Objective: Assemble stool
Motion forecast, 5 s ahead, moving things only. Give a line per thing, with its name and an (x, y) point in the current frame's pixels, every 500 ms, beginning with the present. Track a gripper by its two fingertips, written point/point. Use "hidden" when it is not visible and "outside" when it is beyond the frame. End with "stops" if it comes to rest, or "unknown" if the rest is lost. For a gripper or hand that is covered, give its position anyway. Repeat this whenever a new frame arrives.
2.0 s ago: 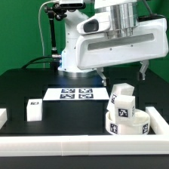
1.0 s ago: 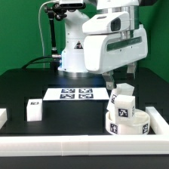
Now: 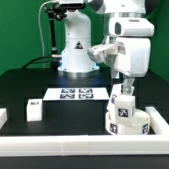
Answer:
white round stool seat: (128, 123) (128, 123) (126, 123) (124, 122) (124, 122) (123, 122) (123, 122) (124, 122) (129, 120) (129, 119) (128, 119)
white stool leg: (120, 100) (120, 100) (118, 100) (117, 100) (116, 101) (116, 101) (118, 101) (119, 101) (133, 100) (135, 100) (137, 100)
white stool leg: (125, 111) (125, 111) (122, 111) (121, 111) (120, 111) (118, 110) (114, 109) (110, 108) (113, 103) (114, 101) (115, 99)
gripper: (126, 93)/(116, 87) (125, 93)/(113, 88) (121, 92)/(115, 89) (118, 94)/(116, 89) (115, 94)/(119, 90) (110, 94)/(120, 91) (109, 93)/(122, 92) (114, 91)/(128, 92) (128, 89)/(142, 92) (134, 89)/(143, 93) (137, 89)/(144, 93)

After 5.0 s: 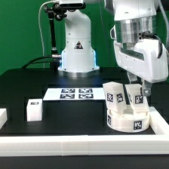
white round stool seat: (128, 119) (128, 119) (128, 119) (128, 119) (128, 119) (128, 119) (128, 119) (128, 119) (128, 118) (126, 118) (125, 117)
gripper: (137, 89)/(144, 93) (134, 79)/(151, 84) (131, 81)/(155, 84) (129, 82)/(158, 81) (130, 83)/(156, 79) (134, 86)/(151, 80) (137, 88)/(145, 81) (141, 91)/(135, 84) (137, 92)/(132, 87) (134, 92)/(132, 87) (131, 93)/(137, 88)

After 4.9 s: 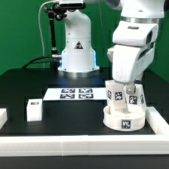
white round stool seat: (124, 118) (125, 116) (126, 115) (127, 115) (127, 116) (127, 114) (127, 114) (127, 117) stops
white stool leg: (135, 100) (137, 99) (139, 98) (141, 98) (142, 98) (143, 98) (143, 99) (144, 101) stops
white stool leg: (116, 97) (119, 96) (121, 94) (121, 94) (119, 95) (120, 93) (120, 93) (121, 97) stops
gripper: (132, 93)/(136, 88) (129, 92)/(138, 89) (132, 88)/(145, 86) (133, 88)/(147, 87) (137, 87)/(152, 89) (141, 86)/(153, 90) (144, 87)/(153, 91) (143, 83)/(158, 91) (144, 77)/(162, 85) (132, 75)/(156, 83) (122, 75)/(148, 81)

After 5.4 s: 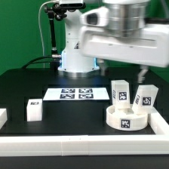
gripper: (111, 76)/(138, 81) (76, 82)/(103, 86) (56, 89)/(84, 92) (30, 99)/(59, 100) (23, 99)/(51, 99) (18, 101)/(45, 101) (18, 103)/(45, 101) (23, 103)/(49, 100) (23, 105)/(50, 102) (22, 111)/(48, 109) (23, 113)/(44, 111)

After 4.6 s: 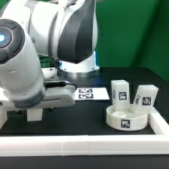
white stool leg: (35, 109) (35, 109) (35, 109) (53, 100) (70, 91) (87, 82) (95, 87) (105, 91) (115, 92) (119, 92) (120, 93)
gripper: (22, 112)/(48, 110) (26, 113)/(41, 112) (29, 112)/(43, 111) (61, 87)/(75, 89) (63, 91)/(78, 93) (80, 80)/(96, 82) (85, 83)/(102, 84) (100, 83)/(117, 82) (106, 84)/(123, 84) (111, 83)/(127, 82) (111, 84)/(127, 83)

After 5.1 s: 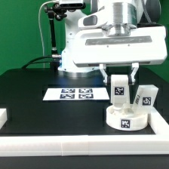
white stool leg: (120, 93) (120, 96) (120, 98) (119, 102) (118, 102) stops
gripper: (111, 85)/(127, 84) (112, 88)/(128, 87) (113, 90)/(128, 90) (111, 96)/(127, 95) (106, 93)/(132, 93) (101, 81)/(132, 80) (99, 83)/(129, 83) (103, 85)/(132, 84) (102, 89)/(131, 88) (112, 92)/(127, 91) (112, 91)/(127, 92)

